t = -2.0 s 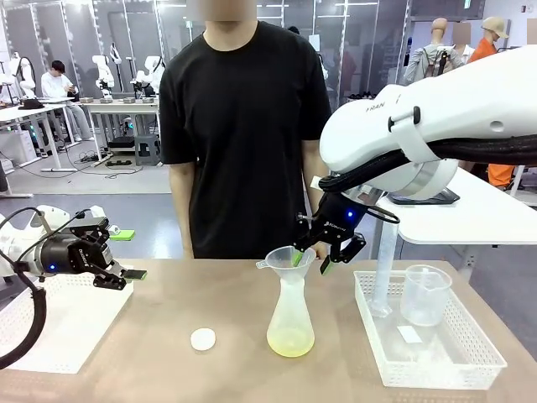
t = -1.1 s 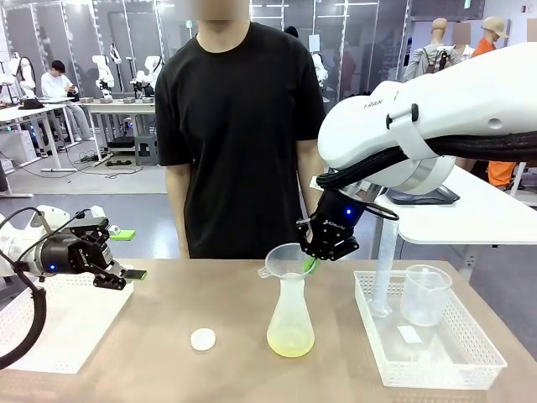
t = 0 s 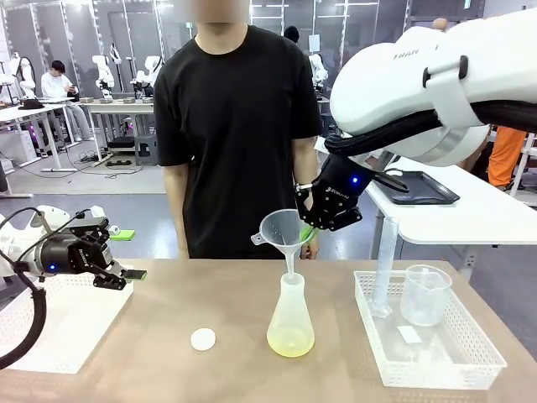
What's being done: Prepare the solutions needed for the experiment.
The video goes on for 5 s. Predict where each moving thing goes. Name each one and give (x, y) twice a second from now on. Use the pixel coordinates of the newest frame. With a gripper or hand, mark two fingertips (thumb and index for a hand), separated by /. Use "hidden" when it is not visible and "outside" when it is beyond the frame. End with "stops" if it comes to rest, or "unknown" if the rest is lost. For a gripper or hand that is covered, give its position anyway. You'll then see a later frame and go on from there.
clear plastic funnel: (285, 234) (281, 217) (310, 219) (357, 232) (404, 245) (421, 275) (417, 317) (437, 326) stops
conical flask with yellow liquid: (291, 320) (291, 320) (291, 320) (291, 320) (291, 320) (281, 307) (265, 285) (271, 278) (280, 256) (282, 243) (274, 243)
white screw cap: (203, 339) (203, 339) (203, 339) (203, 339) (203, 339) (203, 339) (203, 339) (203, 339) (204, 339) (237, 269) (267, 203)
hand on the left: (191, 270)/(187, 281) (194, 270)/(190, 281) (196, 270)/(191, 281) (195, 269)/(191, 280) (194, 268)/(190, 278) (194, 266)/(190, 277) (194, 265)/(190, 276) (191, 246)/(189, 254) (208, 300)/(202, 314) (242, 262)/(242, 278) (263, 196)/(268, 209)
hand on the right: (303, 255)/(308, 261) (304, 254)/(309, 260) (304, 255)/(310, 261) (294, 268)/(306, 277) (283, 281)/(303, 293) (275, 270)/(289, 286) (268, 243)/(268, 264) (270, 234)/(268, 254) (280, 215)/(280, 232) (284, 204)/(286, 218) (279, 203)/(275, 220)
robot's right gripper: (304, 238)/(303, 238) (300, 222)/(298, 221) (333, 224)/(331, 223) (408, 232)/(407, 232) (440, 247)/(439, 246) (442, 298)/(441, 297) (440, 322)/(430, 316) (439, 319)/(421, 309) (442, 321)/(424, 310) (442, 321)/(424, 310) (412, 297)/(396, 284)

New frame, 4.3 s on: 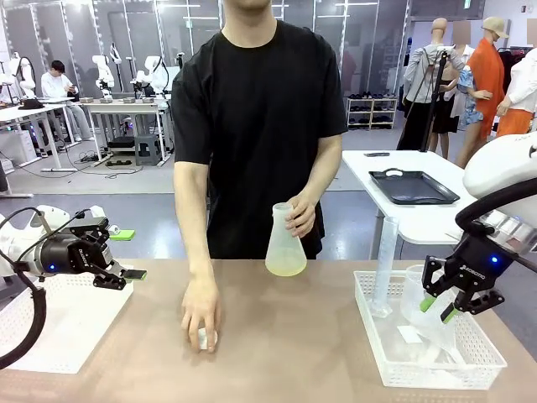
conical flask with yellow liquid: (285, 243) (278, 243) (269, 243) (269, 243) (268, 247) (255, 279) (239, 314) (238, 319) stops
white screw cap: (205, 339) (269, 200) (265, 207) (265, 208) (263, 213) (249, 242) (236, 275) (236, 281) stops
hand on the left: (218, 332)/(211, 350) (265, 194)/(271, 208) (262, 201)/(263, 212) (266, 201)/(266, 214) (267, 204)/(265, 219) (252, 233)/(245, 250) (244, 265)/(227, 277) (236, 269)/(220, 275) (226, 266)/(219, 278) (239, 263)/(234, 276) (279, 257)/(278, 268)
hand on the right: (285, 204)/(287, 218) (281, 204)/(282, 219) (275, 202)/(264, 222) (274, 203)/(264, 222) (272, 207)/(269, 226) (287, 225)/(298, 239) (318, 242)/(317, 247) (314, 245)/(312, 251) (307, 241)/(305, 247) (310, 236)/(309, 242) (322, 231)/(320, 237)
robot's left gripper: (135, 237)/(146, 273) (135, 237)/(146, 273) (135, 237)/(146, 273) (135, 237)/(146, 273) (135, 237)/(146, 273) (135, 237)/(146, 273) (135, 237)/(146, 273) (135, 237)/(146, 273) (136, 234)/(147, 269) (163, 212)/(171, 237) (191, 230)/(203, 230)
robot's right gripper: (442, 321)/(424, 310) (435, 315)/(417, 304) (393, 270)/(382, 255) (387, 249)/(382, 222) (398, 259)/(399, 220) stops

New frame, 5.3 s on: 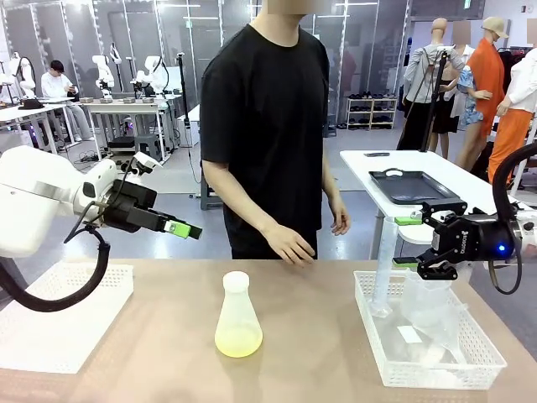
clear plastic funnel: (437, 326) (437, 326) (431, 312) (422, 290) (411, 213) (413, 173) (419, 176) (422, 178) (425, 180) stops
white plastic basket: (425, 331) (425, 331) (419, 317) (409, 295) (399, 218) (399, 176) (409, 180) (412, 181) stops
clear graduated cylinder: (384, 269) (384, 269) (383, 258) (382, 239) (373, 180) (378, 149) (392, 154) (394, 157) stops
clear plastic beaker: (425, 296) (425, 296) (422, 285) (415, 266) (402, 198) (399, 164) (411, 170) (413, 171) stops
hand on the left: (314, 254)/(313, 263) (377, 317)/(385, 337) (398, 329)/(408, 347) (391, 306)/(396, 317) (387, 217)/(394, 224) (397, 177)/(402, 183) (407, 177)/(412, 185) (411, 179)/(416, 187) (414, 181)/(419, 188) stops
hand on the right: (333, 227)/(333, 233) (355, 245)/(362, 254) (367, 248)/(381, 258) (374, 241)/(393, 250) (362, 190)/(383, 196) (362, 158)/(376, 161) (376, 161)/(390, 162) (378, 164)/(392, 164) (380, 165)/(394, 166) (382, 165)/(397, 166) (384, 165)/(399, 166)
robot's left gripper: (192, 231)/(203, 231) (191, 230)/(202, 230) (209, 228)/(222, 219) (220, 230)/(234, 218) (218, 231)/(232, 219) (228, 246)/(246, 226) (226, 268)/(254, 248) (224, 271)/(253, 251) (223, 279)/(253, 259) (215, 289)/(249, 271) (225, 297)/(260, 280)

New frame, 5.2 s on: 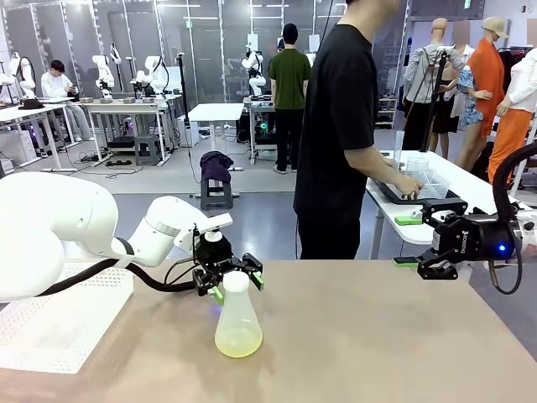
conical flask with yellow liquid: (238, 319) (238, 319) (238, 319) (238, 319) (238, 319) (238, 318) (236, 310) (226, 276) (189, 233) (128, 216) (83, 244)
white screw cap: (236, 281) (236, 281) (236, 281) (236, 281) (235, 281) (235, 279) (235, 272) (223, 239) (183, 196) (120, 180) (70, 208)
robot's left gripper: (227, 301)/(263, 285) (225, 309)/(263, 294) (223, 312)/(263, 298) (229, 310)/(263, 297) (240, 302)/(255, 297) (246, 300)/(251, 298) (245, 293)/(254, 290) (236, 261)/(245, 258) (198, 213)/(207, 210) (140, 197)/(147, 193) (86, 215)/(93, 211)

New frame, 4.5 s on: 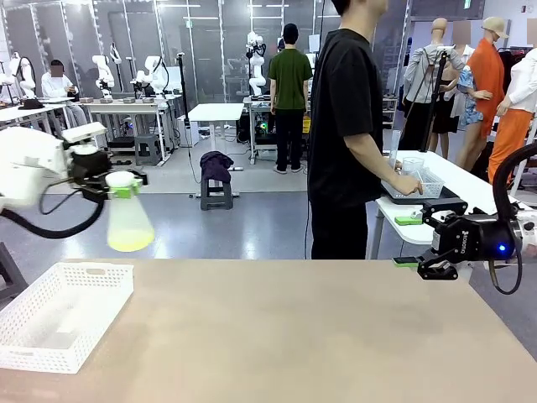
conical flask with yellow liquid: (128, 216) (83, 244) (48, 269) (57, 283) (64, 295) (65, 301) stops
white screw cap: (120, 180) (70, 208) (32, 234) (41, 247) (49, 258) (51, 265) stops
robot's left gripper: (140, 197)/(147, 193) (86, 215)/(93, 211) (51, 245)/(57, 241) (62, 258)/(68, 253) (67, 272)/(74, 267) (61, 284)/(81, 270) (47, 291)/(80, 269) (47, 289)/(77, 267) (46, 290)/(77, 268) (39, 293)/(71, 271) outside/(33, 263)

